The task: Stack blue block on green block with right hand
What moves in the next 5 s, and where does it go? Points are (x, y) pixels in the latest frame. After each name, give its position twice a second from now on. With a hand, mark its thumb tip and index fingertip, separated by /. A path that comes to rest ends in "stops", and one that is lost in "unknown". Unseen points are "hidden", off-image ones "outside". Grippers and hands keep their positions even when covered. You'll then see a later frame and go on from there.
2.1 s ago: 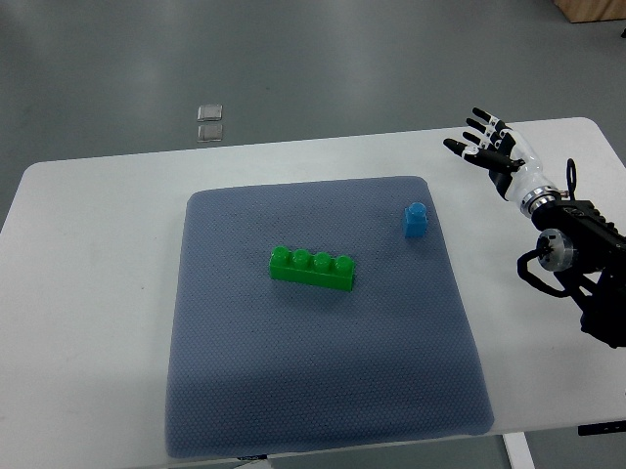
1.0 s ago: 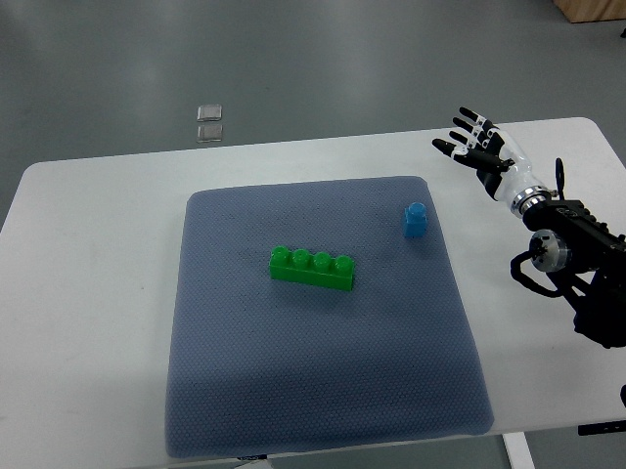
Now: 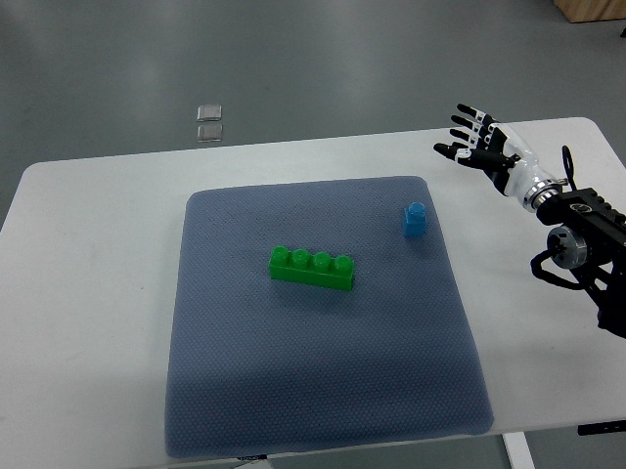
small blue block: (416, 220) (416, 220) (416, 220) (416, 220) (416, 220) (416, 220) (415, 220) (414, 220) (412, 217) (389, 222) (353, 232)
five-fingered robot hand: (435, 147)/(451, 131) (419, 173)/(430, 135) (421, 199)/(414, 161) (424, 225)/(398, 186) (424, 234)/(392, 199) (422, 232)/(394, 204) (421, 230)/(397, 208) (424, 226)/(402, 209) (422, 223)/(402, 206) (399, 226)/(378, 212) (365, 234)/(340, 224)

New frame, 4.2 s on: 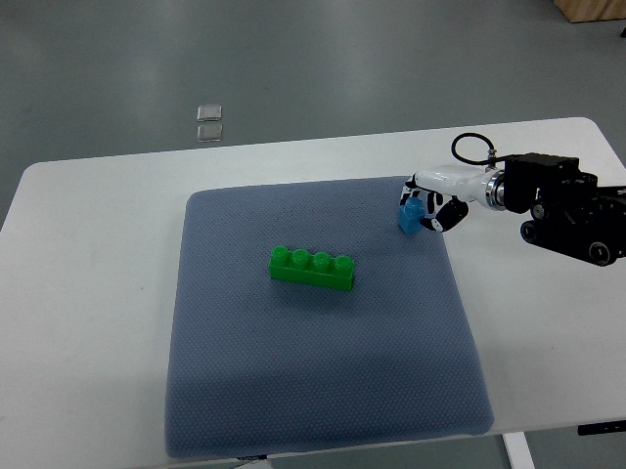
small blue block: (411, 216) (375, 226) (339, 235) (303, 245) (315, 247) (320, 250) (318, 251) (323, 254) (321, 259) stops
five-fingered robot hand: (421, 221)/(401, 204) (386, 229)/(363, 217) (351, 238)/(325, 229) (317, 246)/(288, 241) (329, 248)/(301, 244) (334, 250)/(305, 246) (332, 251)/(302, 247) (335, 253)/(307, 250) (335, 258)/(306, 256) stops

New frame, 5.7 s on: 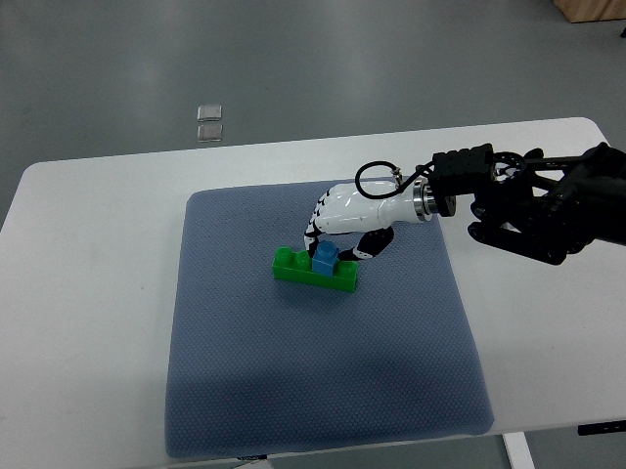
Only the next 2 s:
five-fingered robot hand: (338, 256)/(310, 255) (344, 254)/(305, 248) (363, 214)/(344, 198) (381, 174)/(383, 147) (395, 142)/(414, 107)

